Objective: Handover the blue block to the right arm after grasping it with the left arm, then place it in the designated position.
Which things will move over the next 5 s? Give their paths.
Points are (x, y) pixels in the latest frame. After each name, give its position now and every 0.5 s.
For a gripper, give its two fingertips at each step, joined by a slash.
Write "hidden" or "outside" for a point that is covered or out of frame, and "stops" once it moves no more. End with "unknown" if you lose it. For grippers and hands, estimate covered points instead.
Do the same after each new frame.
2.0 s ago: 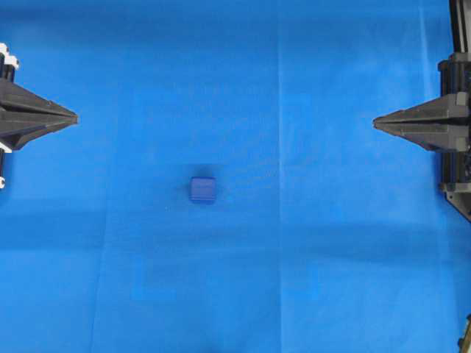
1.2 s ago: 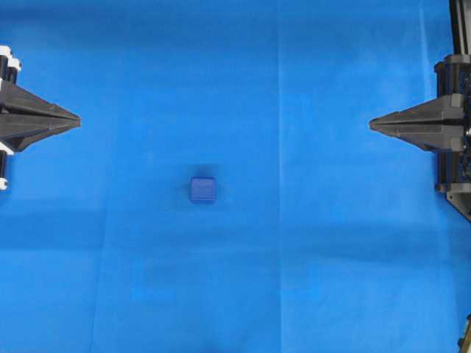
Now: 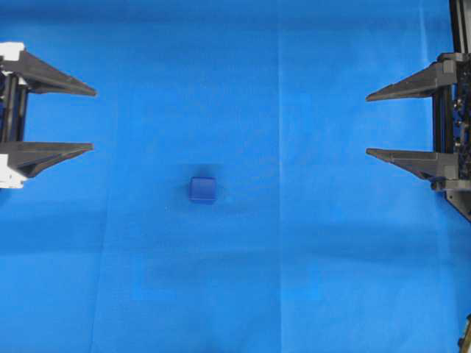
robot's left gripper: (97, 86)/(90, 154) (164, 86)/(160, 153) (207, 101)/(206, 163) (213, 113)/(211, 175) (209, 134)/(206, 195) (211, 143)/(207, 203) (209, 143)/(206, 203) (209, 143)/(206, 203) (209, 143)/(206, 203) (208, 152)/(206, 208) (210, 165)/(209, 215)
robot's right gripper: (376, 158)/(371, 91) (376, 156)/(372, 88) (376, 156)/(372, 88) (376, 156)/(372, 88) (374, 158)/(370, 90) (371, 157)/(368, 90) (371, 156)/(367, 89) (369, 157)/(366, 90) (369, 157)/(365, 90) (366, 158)/(363, 92) (361, 157)/(358, 92)

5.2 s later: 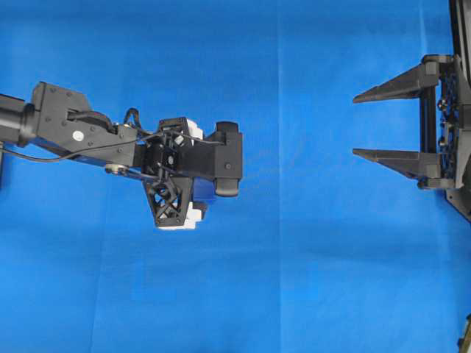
blue block: (203, 190) (203, 190) (203, 189) (202, 188) (197, 187) (194, 178) (190, 170) (187, 161) (186, 161) (188, 160) (191, 154)
robot's left gripper: (211, 167)/(210, 217) (211, 173)/(211, 220) (210, 180)/(209, 214) (210, 183)/(210, 208) (203, 183)/(203, 208) (206, 172)/(205, 200) (199, 155)/(197, 188) (196, 151)/(194, 184) (196, 151)/(194, 184) (195, 151)/(194, 185) (206, 149)/(204, 183)

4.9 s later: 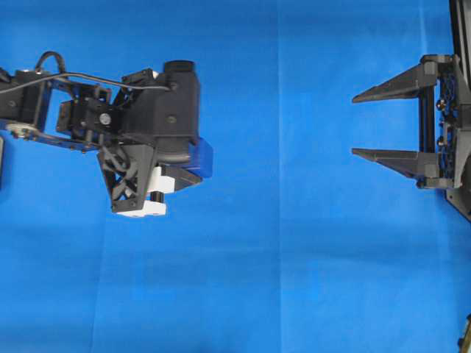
blue block: (194, 157) (182, 144) (172, 136) (169, 131) stops
robot's left gripper: (204, 150)/(203, 184) (197, 134)/(193, 169) (187, 124)/(183, 161) (186, 118)/(182, 155) stops
robot's right gripper: (359, 157)/(356, 93) (359, 157)/(356, 93) (359, 157)/(357, 91) (362, 158)/(365, 87) (363, 159)/(378, 111) (364, 162)/(380, 116) (364, 162)/(380, 117) (364, 162)/(380, 117) (336, 163)/(343, 119) (260, 160)/(253, 114) (193, 161)/(176, 118)

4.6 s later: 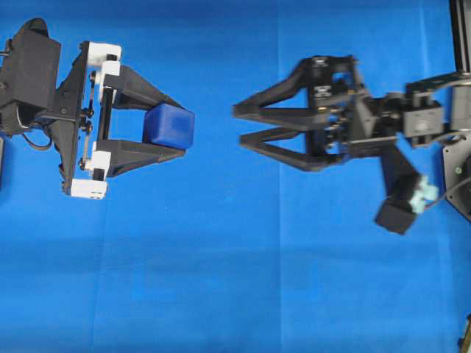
blue block: (169, 127) (168, 128) (167, 127) (167, 125) (166, 122) (168, 120) (182, 118) (247, 114) (266, 110) (271, 108) (276, 106)
robot's left gripper: (185, 115)/(182, 152) (185, 114)/(181, 152) (183, 113)/(180, 150) (181, 113)/(178, 150) (181, 112)/(177, 150) (181, 97)/(175, 168) (174, 94)/(168, 165) (152, 89)/(144, 161) (147, 84)/(140, 157) stops
robot's right gripper: (246, 160)/(238, 115) (185, 160)/(167, 117) (165, 158)/(144, 115) (162, 149)/(149, 124) (161, 145)/(148, 120) (160, 141)/(147, 115) (174, 142)/(162, 115) (244, 136)/(238, 107) (259, 134)/(254, 103) (258, 141)/(254, 96) (268, 130)/(267, 88)

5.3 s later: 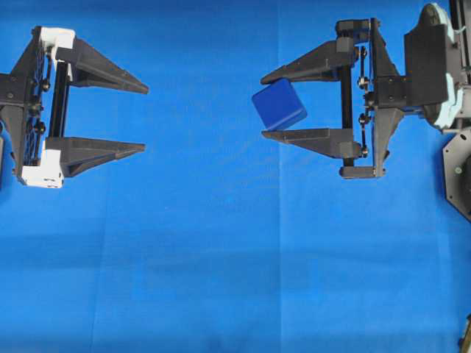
blue block: (279, 104) (279, 104) (281, 105) (289, 115) (297, 128) (282, 140) (252, 159) (223, 180) (204, 194) (201, 196) (205, 198)
robot's right gripper: (268, 129)/(267, 87) (268, 129)/(268, 87) (268, 128)/(268, 87) (273, 138)/(274, 99) (284, 153)/(287, 116) (274, 159)/(277, 123) (224, 187)/(226, 155) (195, 206)/(199, 179) (191, 215)/(195, 189) (186, 215)/(190, 190) (186, 215)/(190, 190)

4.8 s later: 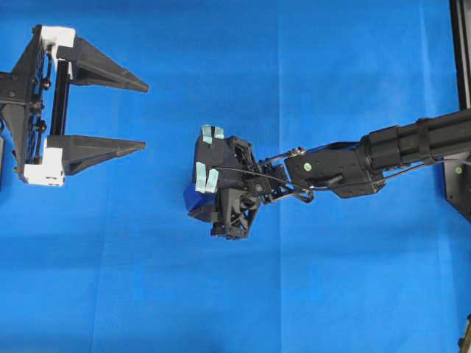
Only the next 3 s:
blue block: (199, 197) (216, 200) stops
robot's right gripper: (186, 215)/(190, 190) (185, 221)/(192, 184) (186, 219)/(193, 180) (205, 199)/(214, 155) (247, 163)/(257, 113) (300, 142)/(309, 88) (312, 136)/(320, 81)

